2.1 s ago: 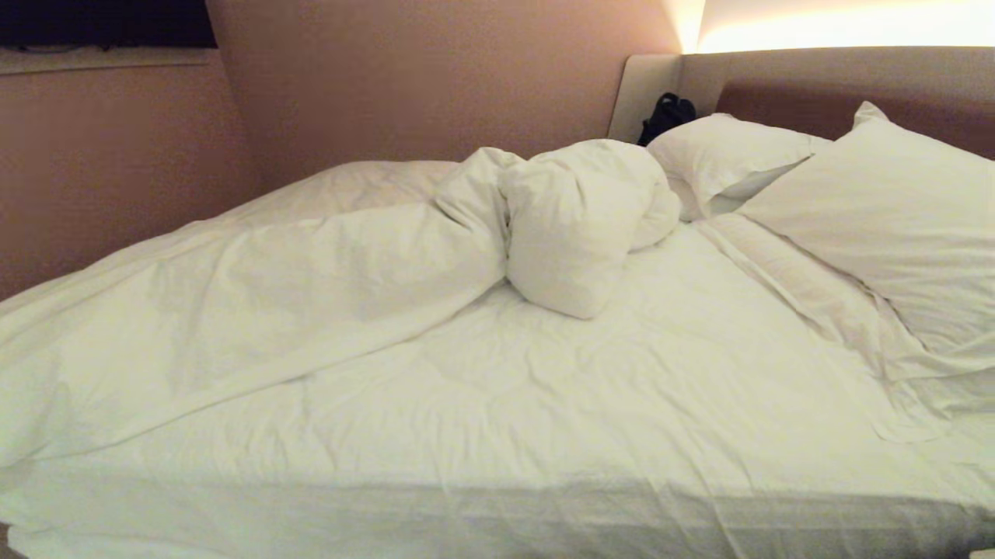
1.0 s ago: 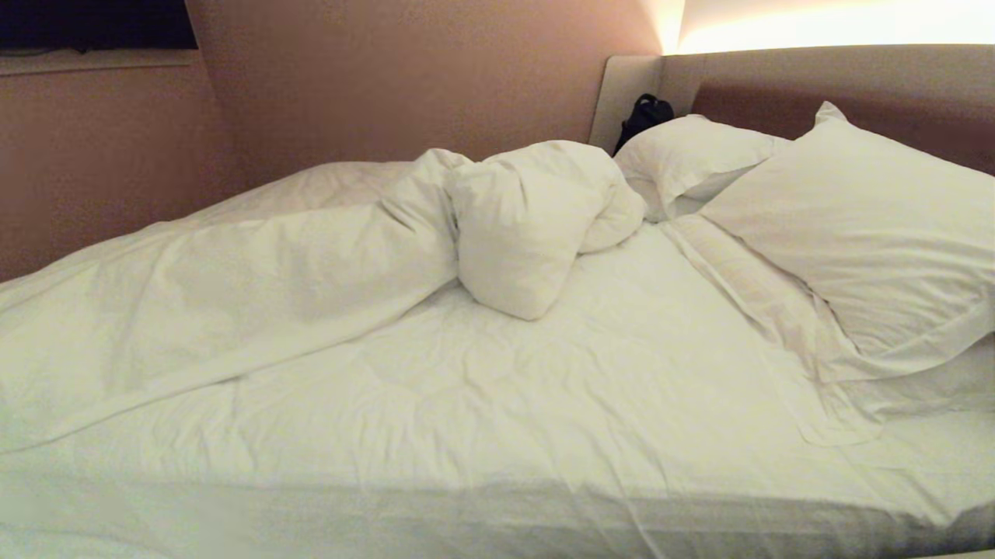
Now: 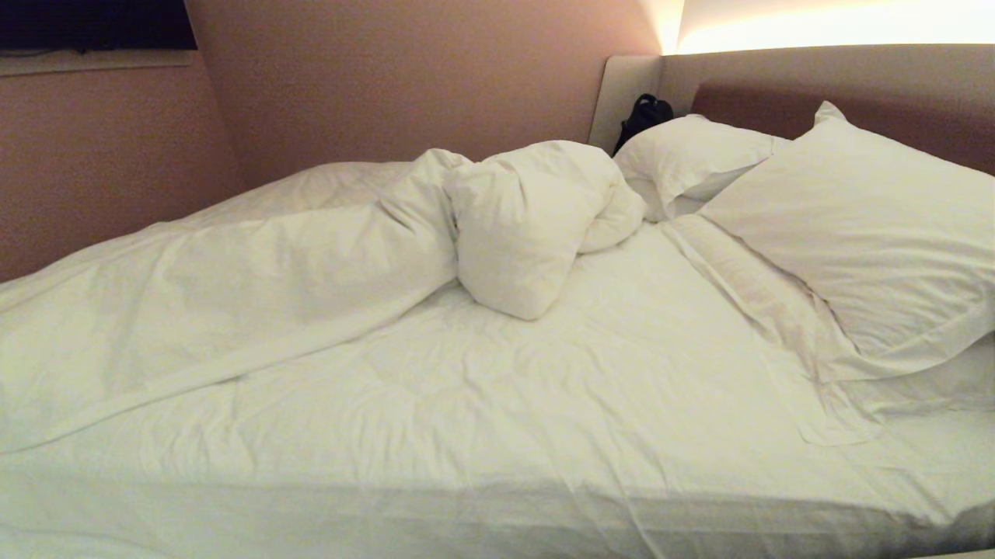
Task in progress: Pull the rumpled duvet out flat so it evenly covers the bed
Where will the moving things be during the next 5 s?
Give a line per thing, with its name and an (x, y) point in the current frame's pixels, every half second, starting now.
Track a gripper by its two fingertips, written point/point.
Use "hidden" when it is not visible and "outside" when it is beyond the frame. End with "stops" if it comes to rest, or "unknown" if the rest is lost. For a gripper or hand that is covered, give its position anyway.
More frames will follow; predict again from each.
robot's left gripper: outside outside (28, 509)/(32, 509) (189, 347)/(192, 346) (264, 300)/(266, 300) (295, 284)/(297, 284) (309, 285)/(313, 285) (295, 283)/(332, 282) (288, 284)/(337, 281) (289, 289)/(341, 285) (294, 303)/(346, 299)

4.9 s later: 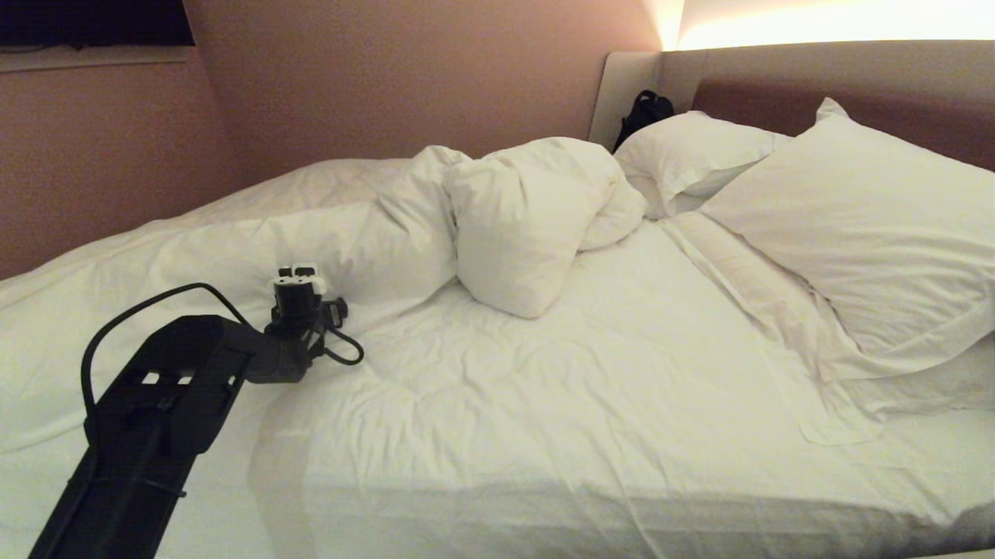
robot's left gripper: (293, 301)/(345, 297) (296, 311)/(347, 308) (315, 319)/(332, 319) (320, 315)/(321, 315) (309, 302)/(311, 302) (325, 308)/(326, 308) (319, 314)/(345, 326) (330, 323)/(366, 347) (333, 315)/(373, 342) (313, 308)/(355, 335) (294, 312)/(337, 337)

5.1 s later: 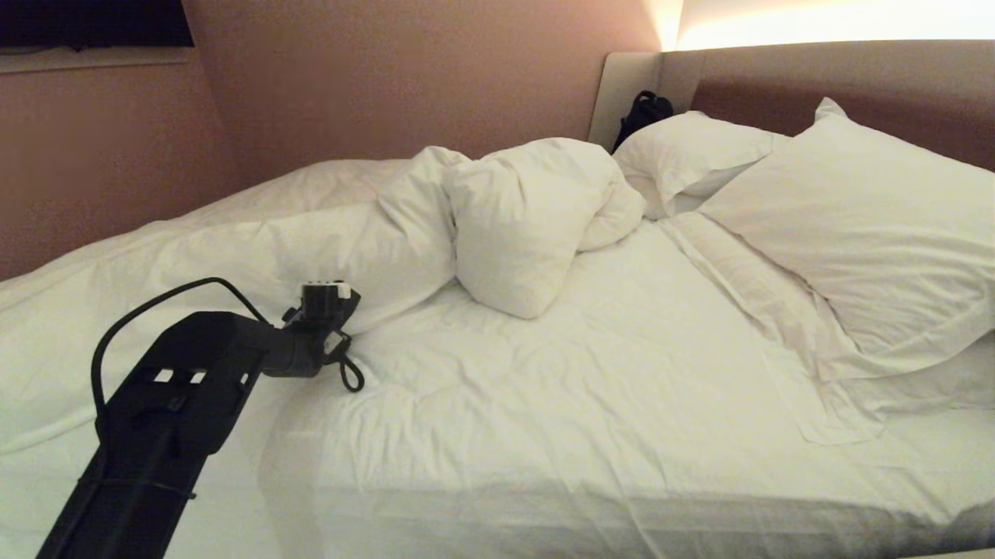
white duvet: (303, 269) (303, 269) (303, 269) (303, 268) (303, 264) (303, 260) (302, 264) (295, 281) (288, 302) (290, 319) (292, 337)
robot's left gripper: (293, 313)/(335, 338) (291, 316)/(334, 340) (289, 321)/(320, 337) (303, 310)/(304, 311) (307, 281)/(309, 282) (300, 253)/(302, 254) (293, 279)/(296, 280) (254, 315)/(257, 316) (192, 357)/(196, 357) (118, 445)/(123, 446) outside

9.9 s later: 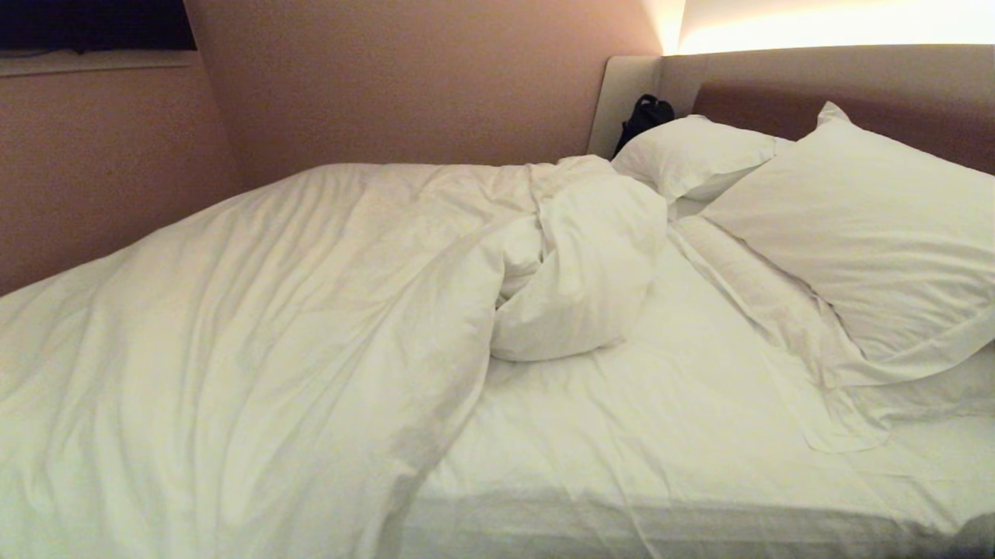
robot's right gripper: outside outside outside outside outside outside outside outside outside (897, 353)/(897, 353) (706, 253)/(706, 253)

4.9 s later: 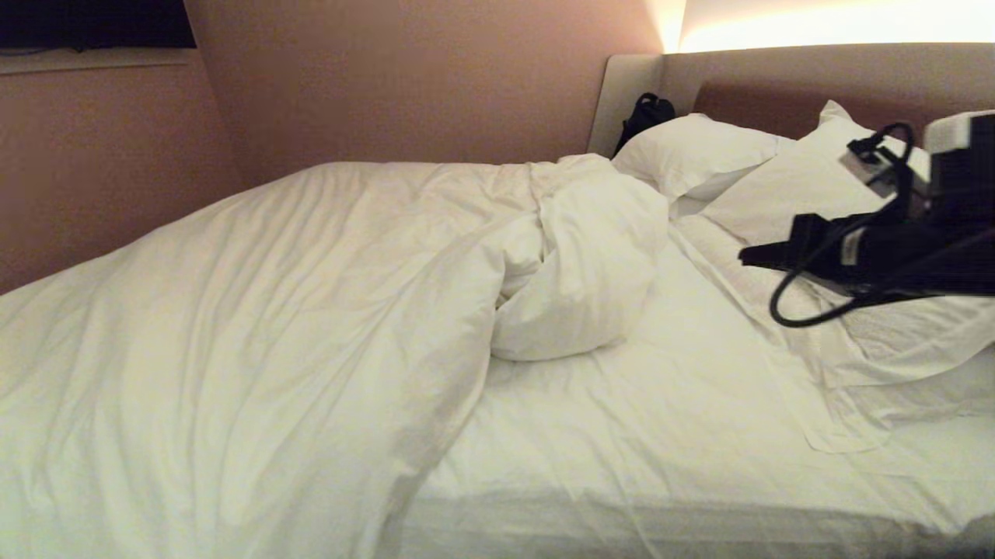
white duvet: (292, 356) (292, 356) (292, 356) (292, 356) (293, 355) (294, 355) (295, 354) (301, 353) (321, 351) (350, 350) (363, 351)
robot's right gripper: (741, 262)/(742, 262) (643, 246)/(643, 246) (572, 273)/(600, 284) (548, 269)/(589, 281) (528, 299)/(573, 304) (543, 304)/(565, 306) (559, 298)/(560, 298) (598, 284)/(599, 284) (700, 247)/(701, 248) (779, 212)/(780, 212) (821, 188)/(822, 188)

